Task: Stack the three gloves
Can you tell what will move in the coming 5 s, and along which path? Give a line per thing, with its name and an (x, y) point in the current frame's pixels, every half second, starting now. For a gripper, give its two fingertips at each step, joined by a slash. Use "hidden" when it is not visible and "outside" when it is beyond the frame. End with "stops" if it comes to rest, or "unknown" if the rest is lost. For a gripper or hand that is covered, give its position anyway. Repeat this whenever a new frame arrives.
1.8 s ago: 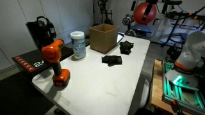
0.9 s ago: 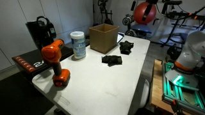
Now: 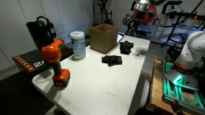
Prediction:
black fingerless glove: (126, 50) (126, 50) (126, 50) (126, 50) (126, 50) (125, 49) (124, 49) (124, 47) (124, 43) (120, 43) (116, 45)
gripper: (135, 30)/(132, 32) (133, 32)/(131, 34) (129, 40)/(128, 43) (129, 47)/(128, 51) (128, 47)/(127, 52) (128, 50)/(127, 51) (127, 50)/(127, 50) (128, 46)/(128, 47) (130, 40)/(130, 40) (124, 40)/(125, 40) (120, 43)/(121, 43)

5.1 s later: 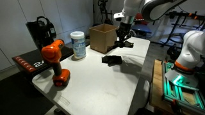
black fingerless glove: (116, 46) (115, 48) (114, 51) (114, 54) (113, 56) stops
gripper: (120, 43)/(120, 43) (117, 47)/(118, 47) (117, 49)/(117, 50) (115, 50)/(118, 52) (113, 51)/(120, 56) (117, 54)/(126, 60) (123, 43)/(132, 48) (124, 42)/(132, 48) (130, 39)/(134, 43) (131, 40)/(132, 44) (129, 43)/(129, 47)

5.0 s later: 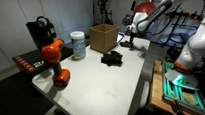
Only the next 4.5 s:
black fingerless glove: (127, 44) (126, 44) (123, 45) (119, 45) (115, 47) (113, 51) (112, 55) stops
gripper: (129, 43)/(129, 47) (128, 46)/(128, 47) (124, 46)/(123, 46) (122, 43)/(122, 43) (119, 41)/(119, 41) (115, 48)/(115, 48) (113, 54)/(113, 55) (113, 55)/(113, 56) (111, 52)/(112, 54) (113, 44)/(115, 46)

